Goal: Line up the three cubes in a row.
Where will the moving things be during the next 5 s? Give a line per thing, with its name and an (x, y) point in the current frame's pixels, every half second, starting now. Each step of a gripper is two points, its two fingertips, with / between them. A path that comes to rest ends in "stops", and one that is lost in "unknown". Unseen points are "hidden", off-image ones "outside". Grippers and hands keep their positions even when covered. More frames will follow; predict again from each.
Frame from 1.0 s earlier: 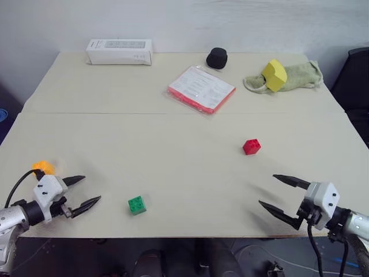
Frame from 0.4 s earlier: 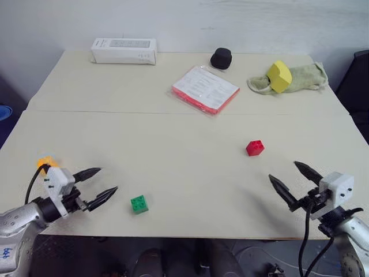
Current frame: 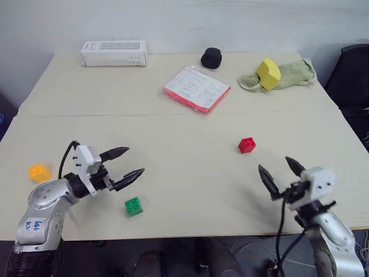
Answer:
red cube: (247, 145) (253, 147) (240, 170) (226, 176) stops
green cube: (134, 207) (138, 205) (138, 205) (138, 205) (138, 205) (140, 203) (138, 203) (154, 194) (196, 177) (195, 178) (193, 175)
orange cube: (40, 173) (45, 168) (45, 168) (45, 168) (43, 169) (49, 165) (46, 167) (46, 167) (50, 166) stops
left gripper: (130, 148)/(145, 168) (135, 152)/(151, 171) (134, 152)/(150, 172) (130, 154)/(145, 174) (107, 157)/(125, 174) (54, 203)/(73, 218) (123, 196)/(128, 220) (153, 188)/(155, 202) (195, 170)/(197, 184) (194, 172)/(195, 185) (191, 170)/(190, 183)
right gripper: (285, 156)/(258, 164) (260, 143)/(238, 145) (235, 162)/(231, 175) (219, 170)/(221, 182) (224, 153)/(227, 183) (239, 168)/(238, 201) (235, 173)/(235, 210) (241, 172)/(238, 207) (257, 173)/(248, 205) stops

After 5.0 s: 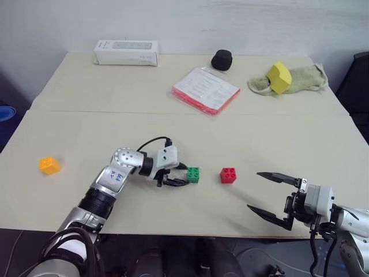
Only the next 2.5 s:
orange cube: (50, 166) (47, 167) (51, 164) (69, 165) (97, 168) (124, 172)
left gripper: (191, 170)/(190, 183) (113, 161)/(128, 181) (20, 205)/(51, 200) (34, 195)/(59, 190) (78, 182)/(93, 186) (123, 169)/(128, 183)
right gripper: (257, 173)/(247, 205) (244, 162)/(236, 195) (229, 153)/(222, 187) (229, 153)/(221, 187) (234, 155)/(226, 188) (239, 158)/(231, 190)

